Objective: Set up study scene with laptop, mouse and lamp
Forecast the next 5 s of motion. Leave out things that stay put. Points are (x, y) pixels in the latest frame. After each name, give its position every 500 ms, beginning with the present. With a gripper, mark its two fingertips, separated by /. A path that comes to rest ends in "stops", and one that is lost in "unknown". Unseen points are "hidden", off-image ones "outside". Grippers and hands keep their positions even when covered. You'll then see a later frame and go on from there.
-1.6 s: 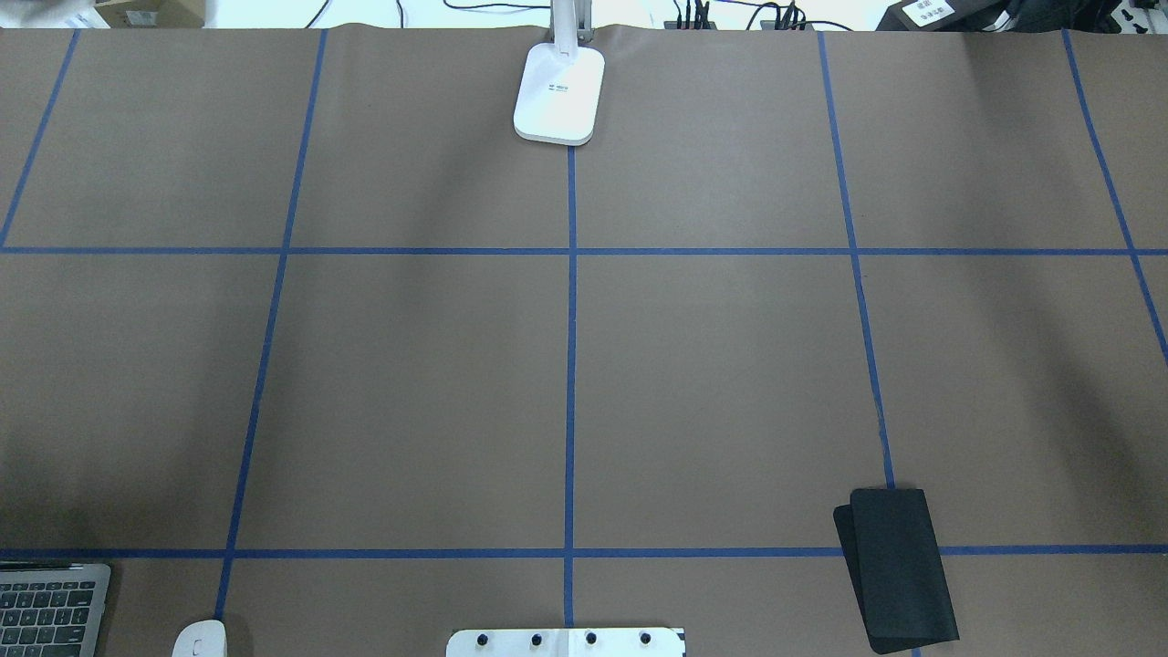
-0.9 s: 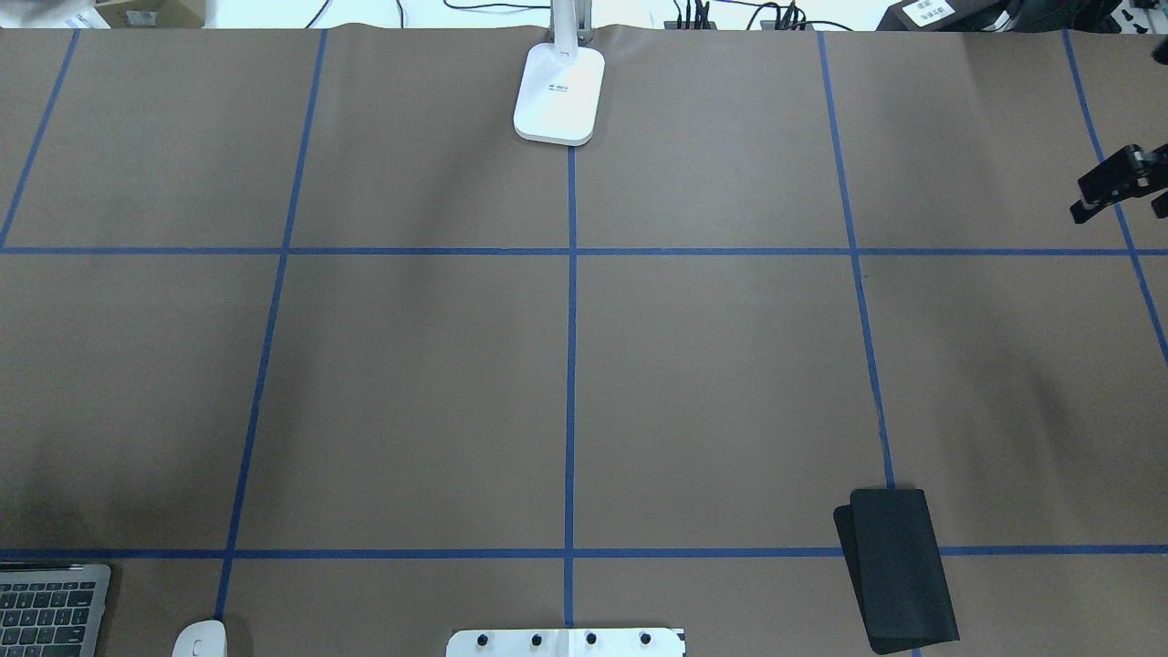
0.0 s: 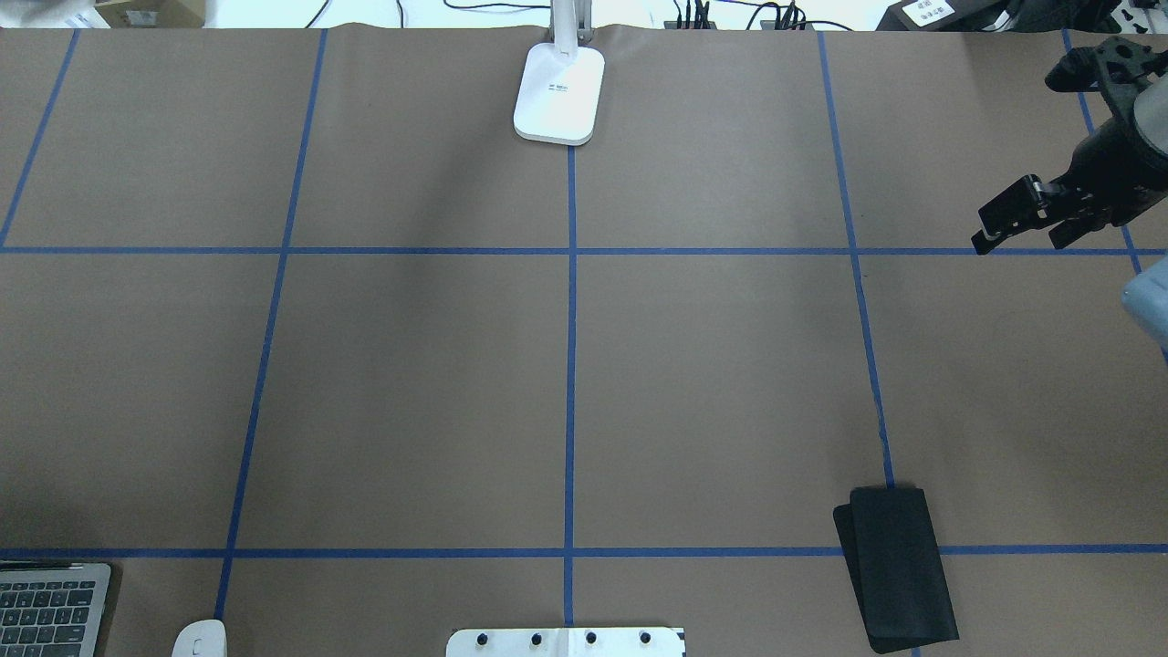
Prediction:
grey laptop: (18, 620) (18, 620) (18, 620) (18, 620) (18, 620) (18, 620) (18, 616) (17, 612) (20, 608) (20, 592) (23, 556)

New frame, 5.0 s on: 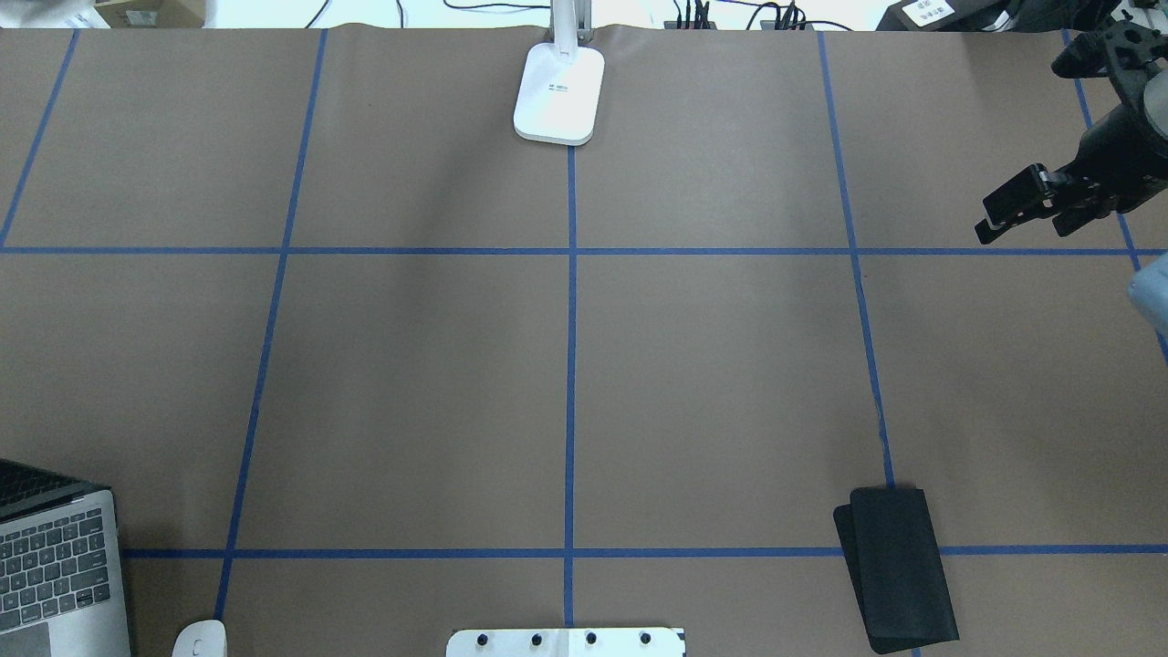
grey laptop: (20, 560) (66, 486) (111, 411) (159, 339) (251, 329) (322, 316) (360, 276) (380, 259) stops
robot's left gripper: outside outside (40, 278)/(39, 282) (89, 214)/(89, 219) (233, 216)/(233, 220) (321, 208)/(321, 213) (374, 165)/(373, 170) (403, 149)/(403, 154) (424, 157)/(424, 161) (428, 157)/(428, 161) (429, 144)/(428, 163)
robot's right gripper: (982, 237)/(1055, 229) (979, 227)/(1053, 218) (985, 224)/(1060, 215) (988, 224)/(1063, 215) (996, 219)/(1072, 212) (1002, 226)/(1079, 219) (1007, 234)/(1084, 227) stops

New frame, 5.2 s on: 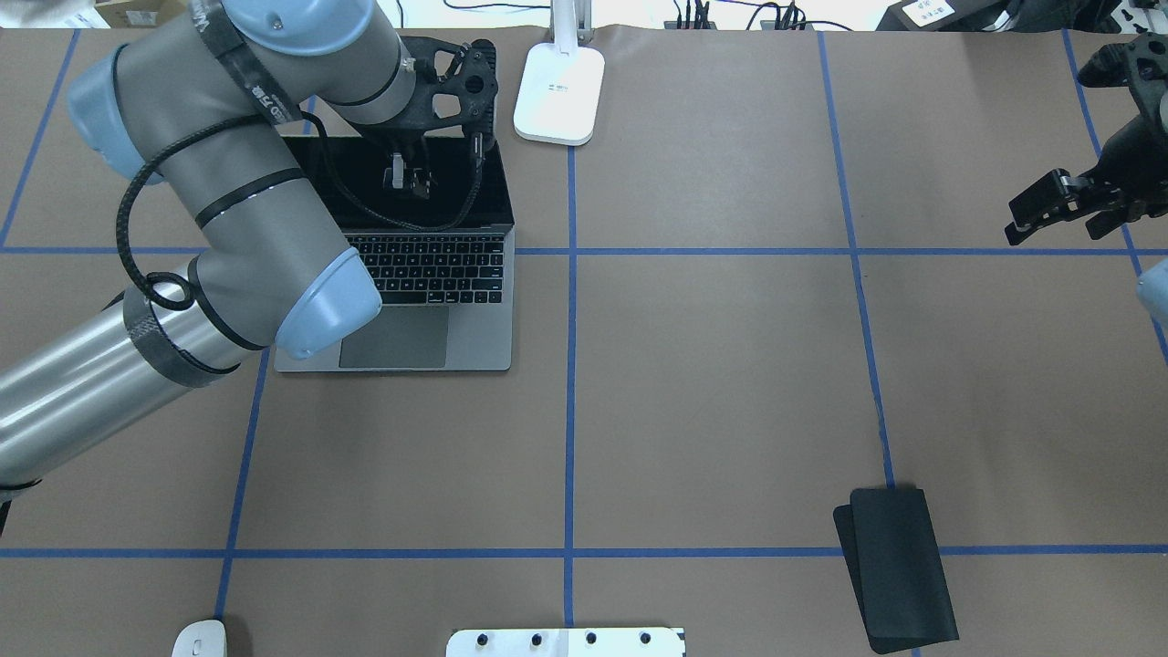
robot's left gripper: (430, 123)/(427, 176) (409, 125)/(405, 202) (289, 253)/(305, 327) (146, 375)/(213, 408) (146, 475)/(229, 463) (153, 507)/(237, 493) stops
robot's right gripper: (1013, 238)/(1089, 232) (1008, 231)/(1084, 225) (992, 238)/(1067, 232) (852, 365)/(925, 352) (836, 469)/(907, 446) (889, 531)/(955, 507) (909, 551)/(966, 529) (910, 571)/(967, 548) (910, 584)/(967, 560) (910, 585)/(960, 563) (913, 588)/(956, 569)

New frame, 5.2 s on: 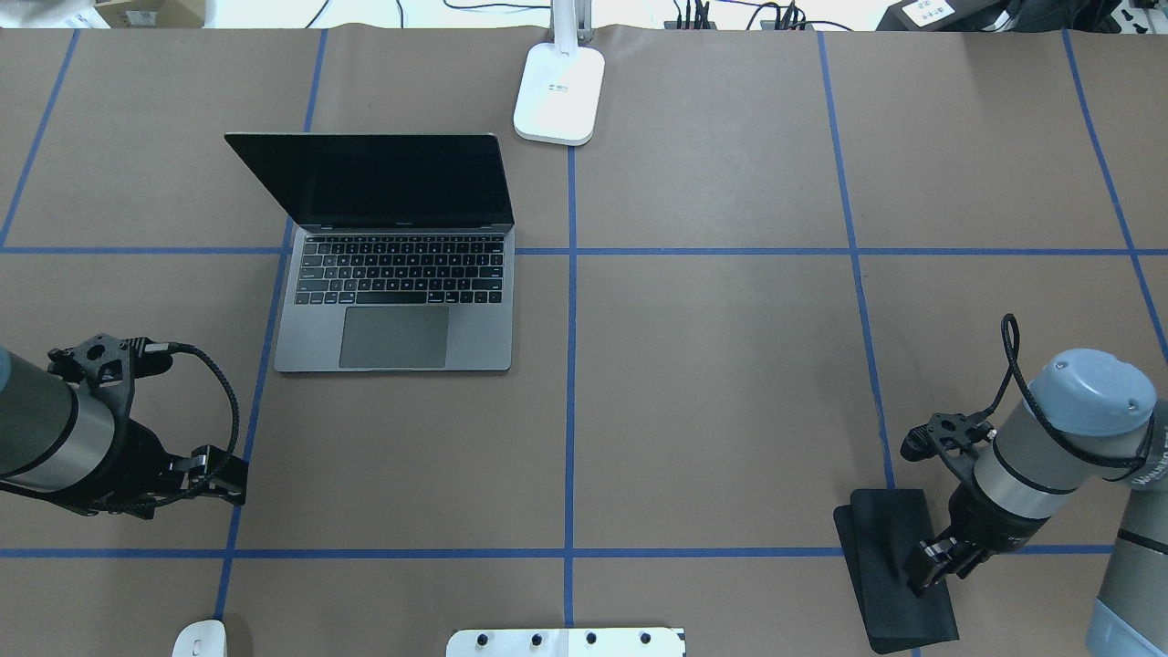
black mouse pad: (896, 569) (893, 569) (886, 565) (881, 532) (878, 437) (806, 320) (715, 236) (634, 200) (623, 226) (629, 302) (630, 312)
robot's left gripper: (155, 508)/(240, 495) (155, 508)/(239, 495) (145, 512)/(229, 500) (143, 513)/(227, 500) (132, 516)/(217, 503) (88, 529)/(176, 513) (64, 540)/(155, 514) (63, 541)/(153, 514) (65, 540)/(154, 514) (67, 539)/(158, 512) (75, 561)/(166, 536)
robot's right gripper: (915, 588)/(954, 571) (921, 587)/(946, 576) (931, 578)/(932, 577) (926, 550)/(927, 549) (906, 465)/(907, 464) (827, 337)/(828, 336) (721, 233)/(722, 233) (642, 196)/(644, 196) (638, 209)/(640, 209) (639, 219)/(657, 215) (672, 243)/(747, 219)

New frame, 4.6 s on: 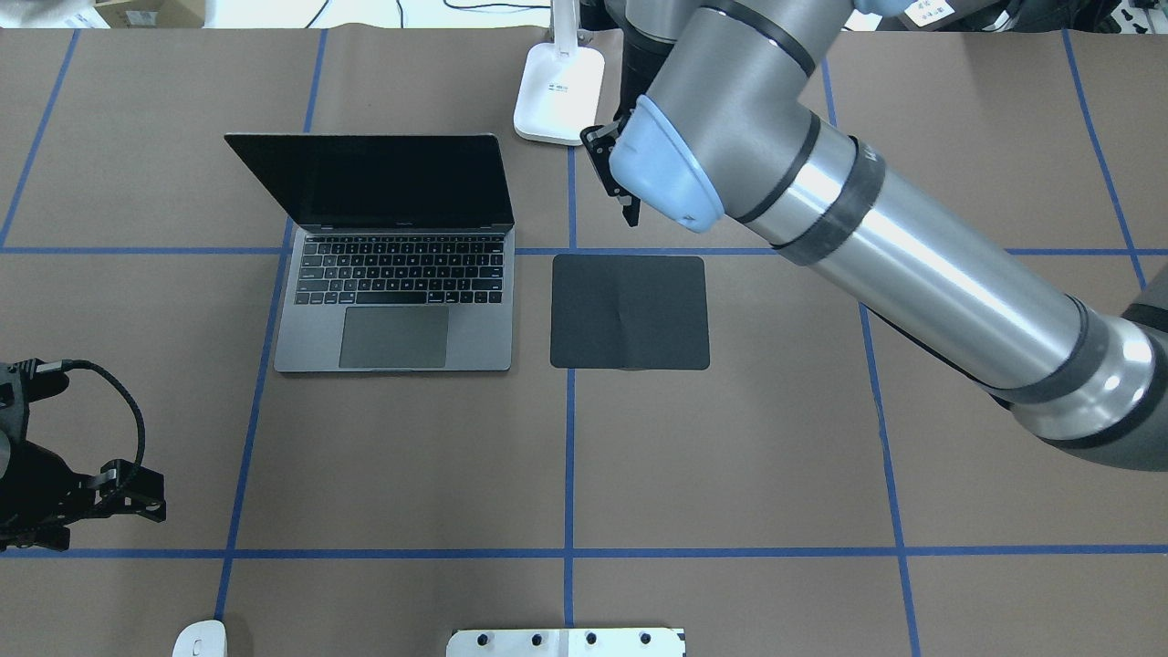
robot's left gripper: (67, 539)/(158, 513) (78, 570)/(169, 545) (101, 629)/(191, 609) (120, 655)/(206, 634) outside/(222, 643) outside outside outside outside stops
robot's right gripper: (638, 222)/(666, 215) (678, 244)/(756, 219) (724, 252)/(797, 222) (734, 266)/(805, 235) stops

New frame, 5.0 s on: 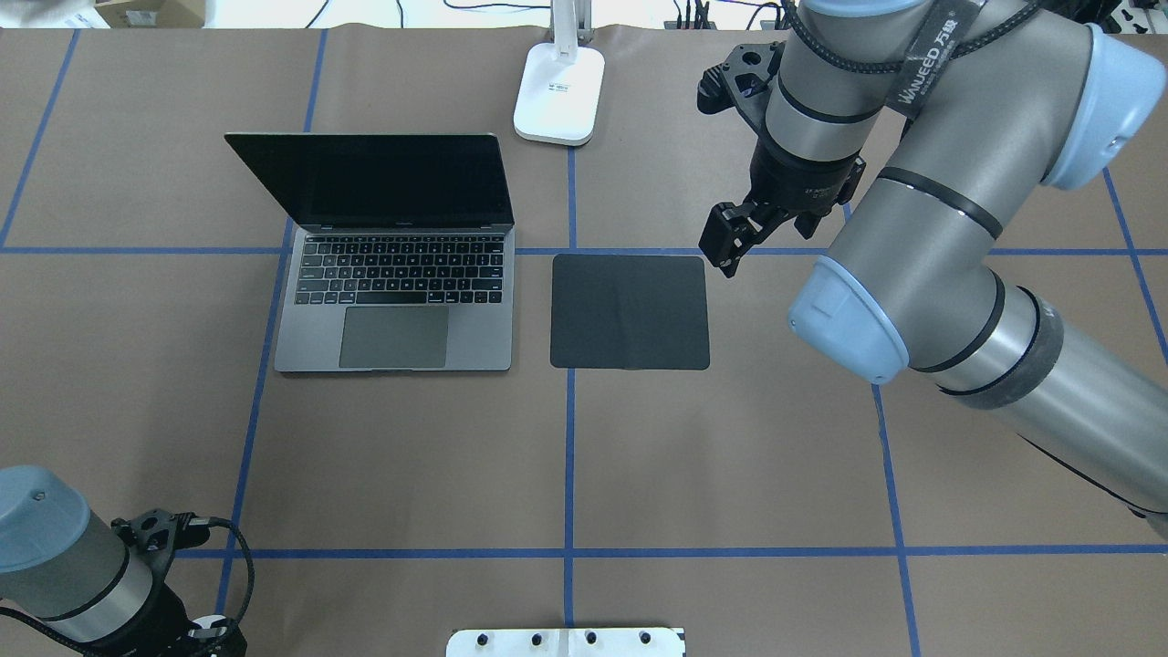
white computer mouse: (201, 648) (253, 595) (304, 543) (388, 472) (477, 398) (552, 339) (591, 310) (593, 301) (590, 293) (580, 287) (575, 303)
robot's left gripper: outside (198, 648)/(252, 638) (276, 563)/(326, 557) (355, 476)/(405, 471) (453, 392)/(502, 386) (537, 340)/(586, 335) (581, 307)/(630, 305) (579, 301)/(626, 300) (565, 292)/(611, 290) (555, 287)/(601, 285) (552, 289)/(598, 286)
robot's right gripper: (728, 269)/(799, 234) (730, 268)/(801, 234) (742, 261)/(814, 228) (756, 261)/(829, 231) (787, 250)/(860, 222) (822, 235)/(898, 209) (837, 229)/(914, 205) stops

